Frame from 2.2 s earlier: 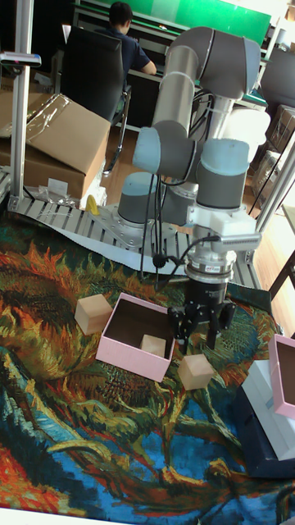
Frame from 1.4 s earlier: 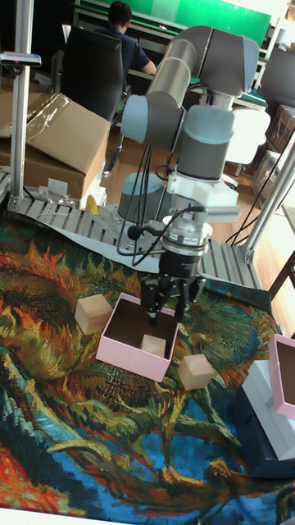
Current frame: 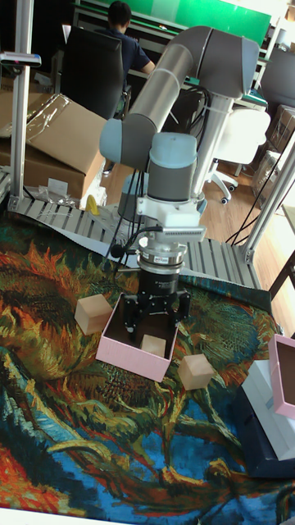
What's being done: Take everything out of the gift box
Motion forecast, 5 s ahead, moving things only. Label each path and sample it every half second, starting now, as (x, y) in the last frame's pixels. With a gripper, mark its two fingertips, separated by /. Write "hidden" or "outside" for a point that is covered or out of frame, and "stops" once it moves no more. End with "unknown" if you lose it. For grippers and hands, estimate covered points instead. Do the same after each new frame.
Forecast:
pink gift box: (138, 337) (140, 340) (142, 344) (140, 345) (138, 345) stops
wooden cube: (152, 351) (154, 354) (156, 358) (154, 358) (152, 358) stops
black two-finger gripper: (131, 341)/(171, 337) (131, 347)/(172, 345) (131, 356)/(173, 354) (128, 354)/(167, 351) (124, 352)/(162, 348) (121, 350)/(156, 346) (124, 343)/(159, 335) (126, 345)/(163, 335) (129, 349)/(165, 338) (132, 353)/(164, 342) (135, 358)/(164, 346)

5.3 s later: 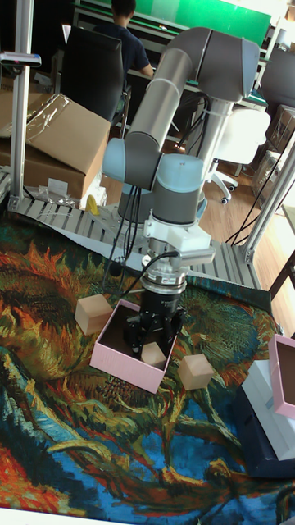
pink gift box: (136, 346) (137, 346) (138, 344) (140, 342) (141, 341) (141, 341) (139, 344) (137, 349) (135, 354) (131, 357) (129, 359)
wooden cube: (150, 358) (152, 352) (157, 336) (163, 317) (169, 301) (175, 289) (175, 292) (171, 304) (166, 316) (163, 323) (161, 329)
black two-finger gripper: (137, 360)/(163, 348) (139, 354)/(165, 343) (144, 338)/(170, 328) (151, 317)/(176, 308) (157, 300)/(182, 292) (163, 288)/(187, 281) (163, 291)/(187, 284) (159, 304)/(182, 296) (155, 316)/(178, 309) (151, 322)/(175, 316) (150, 328)/(173, 322)

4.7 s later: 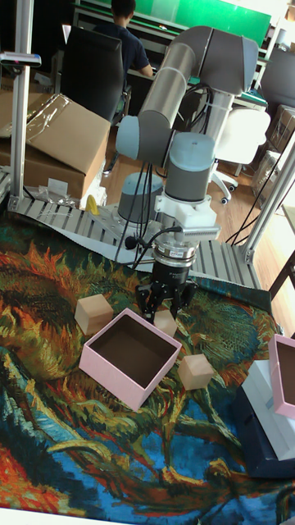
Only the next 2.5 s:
pink gift box: (130, 358) (129, 360) (127, 362) (125, 365) stops
wooden cube: (161, 326) (161, 332) (160, 336) (156, 332) (153, 329) (153, 329)
black two-finger gripper: (150, 325)/(173, 319) (150, 331)/(173, 324) (148, 333)/(173, 326) (143, 320)/(176, 315) (143, 312)/(174, 308) (153, 310)/(165, 308)

